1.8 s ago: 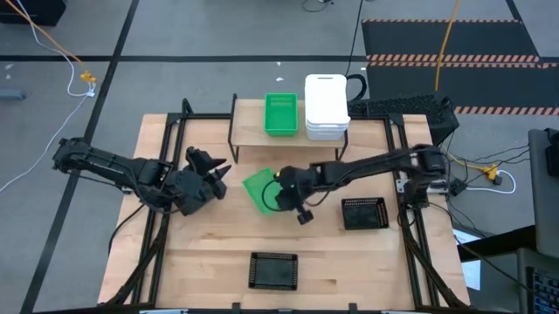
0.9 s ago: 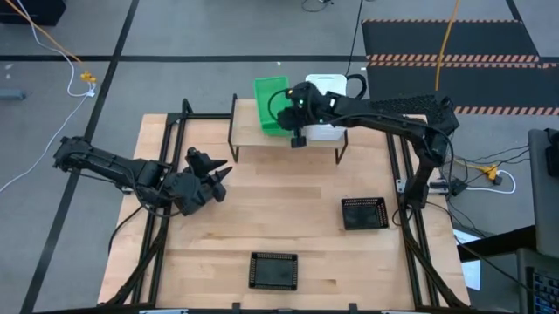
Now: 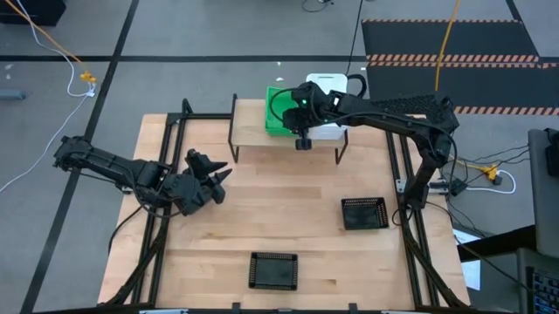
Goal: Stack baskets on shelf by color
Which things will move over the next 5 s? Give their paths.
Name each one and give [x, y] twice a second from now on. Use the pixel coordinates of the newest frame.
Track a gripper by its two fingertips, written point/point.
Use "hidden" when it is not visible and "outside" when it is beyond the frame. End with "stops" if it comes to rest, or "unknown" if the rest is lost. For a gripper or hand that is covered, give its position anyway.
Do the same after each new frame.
robot's left gripper: [228, 163]/[233, 169] [228, 163]/[233, 169] [228, 163]/[233, 169] [228, 163]/[232, 169] [228, 163]/[232, 169] [228, 163]/[232, 169] [228, 163]/[232, 169] [229, 165]/[232, 172] [250, 166]/[251, 175] [274, 160]/[274, 168] [276, 152]/[276, 161]
robot's right gripper: [284, 125]/[284, 123] [284, 126]/[284, 120] [281, 134]/[280, 122] [278, 132]/[278, 125] [277, 131]/[277, 128] [276, 132]/[277, 129] [276, 131]/[276, 126] [287, 166]/[286, 154] [332, 201]/[334, 191] [350, 221]/[357, 215] [333, 221]/[339, 217]

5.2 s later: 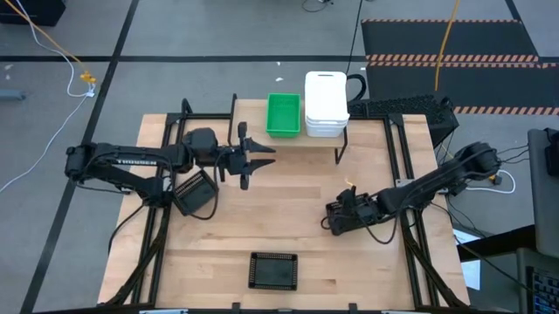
black plastic basket: [351, 215] [330, 221] [330, 216] [332, 215] [326, 218] [306, 205] [266, 166] [256, 139] [247, 112] [251, 116] [251, 119]
robot's left gripper: [276, 151]/[276, 160] [275, 153]/[275, 162] [275, 146]/[275, 155] [274, 142]/[274, 150] [274, 141]/[274, 150] [253, 102]/[258, 110] [203, 102]/[210, 108] [198, 106]/[205, 111] [196, 103]/[203, 108] stops
robot's right gripper: [330, 221]/[336, 217] [312, 227]/[314, 223] [312, 231]/[315, 227] [318, 236]/[321, 230] [326, 236]/[326, 236] [302, 244]/[302, 244] [274, 189]/[274, 189] [247, 132]/[247, 132] [247, 134]/[247, 134] [252, 137]/[252, 134] [261, 148]/[262, 139]

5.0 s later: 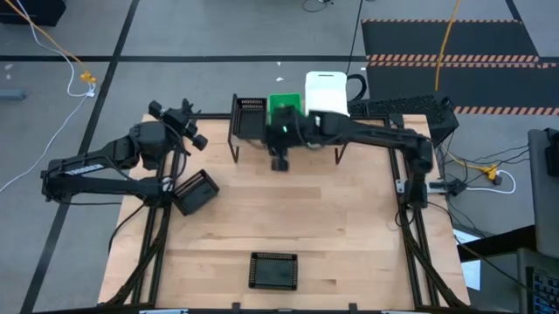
black plastic basket: [273, 271] [273, 271] [273, 271] [273, 272] [272, 272] [273, 265] [253, 178] [235, 94] [245, 99] [252, 106] [252, 118]
robot's left gripper: [194, 104]/[201, 109] [202, 119]/[208, 125] [221, 132]/[227, 137] [245, 145]/[249, 150] [249, 145]/[253, 152] [249, 143]/[253, 150] [215, 124]/[221, 130] [208, 126]/[214, 131] stops
robot's right gripper: [261, 148]/[262, 139] [297, 232]/[292, 225] [306, 256]/[301, 253] [303, 261]/[298, 260] [295, 265]/[290, 264] [296, 257]/[296, 257] [280, 185]/[280, 185] [255, 113]/[255, 112] [263, 119]/[263, 119] [263, 125]/[264, 122] [259, 129]/[260, 126]

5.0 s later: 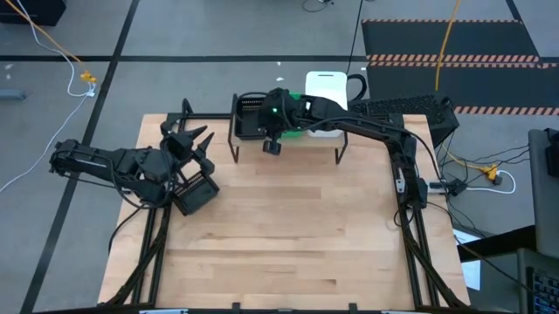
black plastic basket: [195, 193] [195, 193] [195, 193] [201, 198] [217, 215] [219, 220] [219, 220] [219, 220] [218, 222] [221, 220] [235, 174]
robot's left gripper: [208, 126]/[214, 132] [220, 178]/[222, 185] [211, 193]/[215, 198] [213, 196]/[215, 200] [230, 226]/[230, 230] [216, 215]/[218, 220] [196, 208]/[198, 211] [196, 210]/[198, 212] [185, 222]/[187, 224] [199, 213]/[201, 215] [192, 210]/[194, 212]
robot's right gripper: [259, 129]/[260, 126] [274, 194]/[274, 191] [315, 228]/[315, 228] [318, 220]/[318, 220] [317, 221]/[317, 220] [275, 207]/[274, 204] [243, 204]/[239, 202] [241, 208]/[237, 206] [241, 219]/[237, 217] [243, 226]/[240, 225] [255, 244]/[255, 244]

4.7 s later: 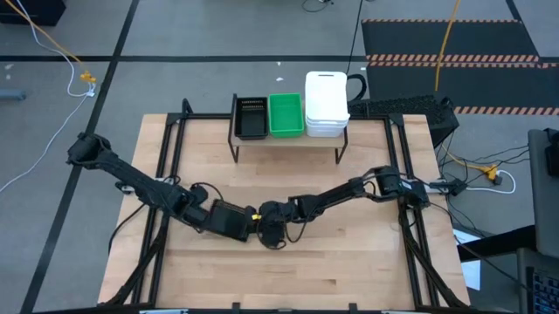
black plastic basket: [230, 221] [239, 143] [246, 92] [247, 111] [248, 114] stops
robot's left gripper: [195, 210]/[197, 213] [196, 204]/[198, 206] [205, 187]/[207, 189] [204, 178]/[206, 179] [203, 181]/[206, 183] [203, 182]/[206, 183] [224, 189]/[226, 191] [250, 186]/[251, 190] [217, 164]/[218, 167] [215, 164]/[216, 167] [210, 162]/[211, 165]
robot's right gripper: [247, 233]/[246, 233] [256, 223]/[256, 223] [239, 118]/[239, 118] [244, 122]/[244, 122] [247, 125]/[247, 124] [243, 129]/[244, 121] [282, 153]/[282, 148] [327, 196]/[327, 196] [343, 187]/[343, 187] [343, 184]/[343, 184] [350, 179]/[350, 179]

